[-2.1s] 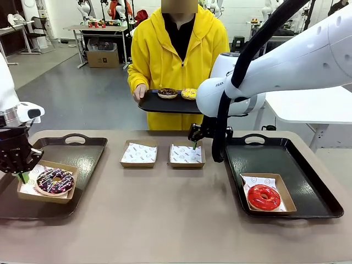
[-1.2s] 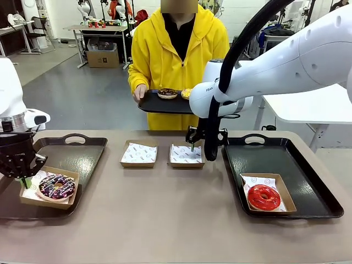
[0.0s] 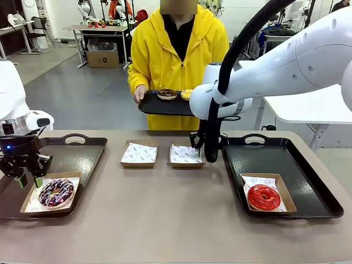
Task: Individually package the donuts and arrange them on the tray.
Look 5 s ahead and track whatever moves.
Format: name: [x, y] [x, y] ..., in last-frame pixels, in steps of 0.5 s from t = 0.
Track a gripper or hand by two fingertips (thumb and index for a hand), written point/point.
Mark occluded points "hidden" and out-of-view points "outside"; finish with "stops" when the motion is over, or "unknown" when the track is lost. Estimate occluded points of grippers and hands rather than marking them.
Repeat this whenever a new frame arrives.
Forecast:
paper-lined cardboard box: [187, 155] [190, 155] [189, 155] [187, 136] [184, 120] [182, 116] [181, 116] [181, 116] [181, 116] [181, 117] [185, 116]
yellow sprinkled donut: [190, 95] [190, 95] [190, 95] [189, 95] [188, 95] [186, 95] [184, 94] [179, 99] [183, 114] [180, 116] [184, 116]
chocolate sprinkled donut: [167, 95] [167, 95] [167, 95] [166, 94] [164, 94] [162, 95] [162, 95] [164, 96] [163, 97] [158, 98] [151, 97]
small black serving tray: [178, 103] [178, 103] [177, 103] [176, 103] [175, 103] [173, 103] [173, 103] [176, 104] [175, 105] [170, 105] [161, 105]
hand on the left: [141, 99]/[138, 104] [141, 99]/[138, 104] [140, 99]/[138, 104] [141, 97]/[136, 105] [148, 95]/[145, 103] [179, 93]/[187, 93] [178, 95]/[187, 94] [174, 99]/[184, 100] [162, 99]/[160, 113] [129, 95]/[122, 108] [124, 100]/[121, 104]
hand on the right: [213, 103]/[216, 107] [213, 103]/[216, 107] [212, 103]/[215, 107] [211, 103]/[214, 106] [210, 102]/[213, 106] [208, 102]/[211, 106] [209, 102]/[211, 106] [210, 102]/[213, 106] [209, 103]/[212, 107] [204, 104]/[207, 108] [196, 103]/[199, 107]
robot's left gripper: [44, 184]/[19, 184] [45, 184]/[18, 184] [48, 181]/[17, 183] [28, 145]/[3, 165] outside outside outside stops
robot's right gripper: [210, 157]/[201, 156] [206, 157]/[205, 157] [205, 157]/[205, 157] [203, 138]/[202, 138] [205, 120]/[204, 120] [202, 116]/[202, 116] stops

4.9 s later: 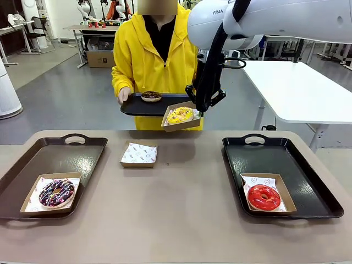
paper-lined cardboard box: [181, 117] [202, 114] [233, 125] [260, 135] [259, 135] [259, 135] [259, 135] [273, 141] [270, 144] [267, 148] [265, 150]
yellow sprinkled donut: [180, 116] [199, 114] [229, 126] [254, 137] [254, 137] [254, 137] [254, 137] [268, 142] [264, 146] [261, 149] [259, 151]
chocolate sprinkled donut: [151, 97] [149, 97] [156, 97] [163, 96] [165, 96] stops
small black serving tray: [162, 105] [158, 105] [166, 105] [174, 104] [176, 104] stops
hand on the left: [125, 100]/[122, 104] [122, 100]/[119, 104] [129, 100]/[126, 104] [137, 100]/[134, 104] [139, 99]/[136, 103] stops
hand on the right: [196, 103]/[199, 107] [195, 101]/[198, 106] [201, 103]/[206, 107] [208, 104]/[213, 107] [210, 104]/[215, 107] [211, 104]/[216, 107] stops
robot's left gripper: outside outside [31, 107]/[10, 123] [75, 125]/[50, 131] [100, 128]/[74, 131] [100, 128]/[75, 131] [100, 129]/[75, 132] [115, 129]/[92, 130] [127, 131]/[106, 128] [131, 132]/[110, 130] [131, 139]/[111, 136]
robot's right gripper: [202, 116]/[201, 116] [225, 111]/[224, 111] [273, 123]/[273, 123] [278, 135]/[277, 135] [277, 134]/[277, 134] [277, 134]/[277, 134] [277, 135]/[277, 135] [291, 141]/[291, 141] [284, 150]/[284, 150] [282, 150]/[281, 150] [281, 150]/[280, 150]

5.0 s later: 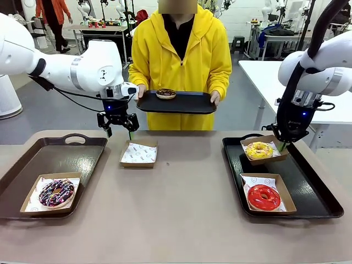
paper-lined cardboard box: [265, 150] [264, 151] [264, 152] [264, 155] stops
paper-lined cardboard box: [139, 154] [139, 154] [139, 154] [139, 154] [139, 154] [138, 150] [135, 133] [139, 108] [147, 109] [147, 108] [147, 112]
chocolate sprinkled donut: [166, 94] [166, 94] [166, 94] [166, 94] [166, 94] [166, 94] [165, 94] [164, 95] [163, 95] [159, 82] [150, 112]
hand on the left: [140, 97]/[137, 102] [140, 97]/[137, 102] [140, 97]/[137, 102] [140, 97]/[137, 102] [140, 97]/[137, 102] [140, 97]/[137, 102] [140, 95]/[135, 103] [172, 84]/[166, 91] [167, 93]/[173, 94] [164, 84]/[171, 83] [159, 111]/[164, 114]
robot's left gripper: [131, 139]/[111, 136] [133, 146]/[112, 145] [131, 152]/[114, 152] [128, 154]/[118, 154] [125, 155]/[121, 155] [123, 154]/[123, 154] [118, 130]/[117, 130] [121, 103]/[121, 103] [130, 105]/[130, 105] stops
robot's right gripper: [281, 150]/[280, 150] [280, 151]/[280, 151] [281, 151]/[279, 151] [285, 153]/[275, 151] [291, 152]/[270, 148] [293, 150]/[270, 145] [314, 138]/[293, 120] outside outside outside outside

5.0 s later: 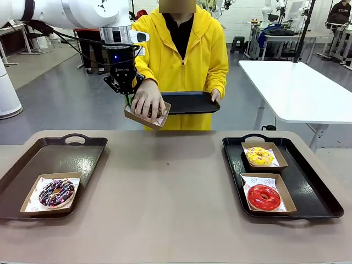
paper-lined cardboard box: [147, 112] [147, 111] [147, 110] [141, 107] [119, 102] [79, 120] [76, 142] [78, 142] [71, 144] [61, 149] [61, 154]
chocolate sprinkled donut: [150, 112] [151, 112] [151, 112] [145, 108] [123, 104] [83, 122] [82, 144] [83, 145] [76, 146] [65, 152] [65, 157]
small black serving tray: [180, 103] [176, 104] [168, 105] [162, 106] [166, 105] [192, 100] [220, 90] [240, 84] [263, 85] [281, 87] [292, 93]
hand on the left: [159, 111]/[164, 114] [137, 105]/[138, 110] [125, 101]/[123, 107] [122, 101]/[121, 106] [128, 101]/[127, 107] [158, 101]/[158, 107] [196, 94]/[197, 99] [232, 90]/[233, 95] [262, 92]/[266, 97] [285, 94]/[289, 100] [295, 99]/[301, 106]
hand on the right: [213, 101]/[217, 103] [209, 102]/[213, 105] [201, 104]/[206, 107] [197, 104]/[202, 107] [200, 102]/[204, 105] [220, 93]/[221, 95] [237, 82]/[235, 83] [242, 73]/[246, 74] [247, 73]/[254, 74] [259, 76]/[266, 75] [271, 81]/[276, 79]
robot's left gripper: [130, 104]/[129, 104] [130, 104]/[129, 104] [130, 104]/[129, 104] [129, 104]/[129, 104] [96, 92]/[96, 92] [57, 116]/[57, 116] [59, 141]/[58, 141] [59, 141]/[59, 141] [54, 143]/[54, 143] [40, 148]/[40, 148] [44, 153]/[43, 153]

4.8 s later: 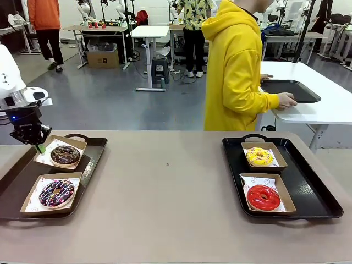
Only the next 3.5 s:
small black serving tray: [289, 91] [296, 96] [303, 102] stops
hand on the left: [293, 97]/[297, 103] [299, 103]/[306, 110] [304, 108]/[316, 117] stops
hand on the right: [268, 79]/[273, 76] [276, 84]/[281, 82] [284, 90]/[289, 87] stops
robot's left gripper: [42, 152]/[42, 152] [54, 151]/[34, 152] [52, 154]/[35, 155] [51, 148]/[31, 151] outside outside outside outside

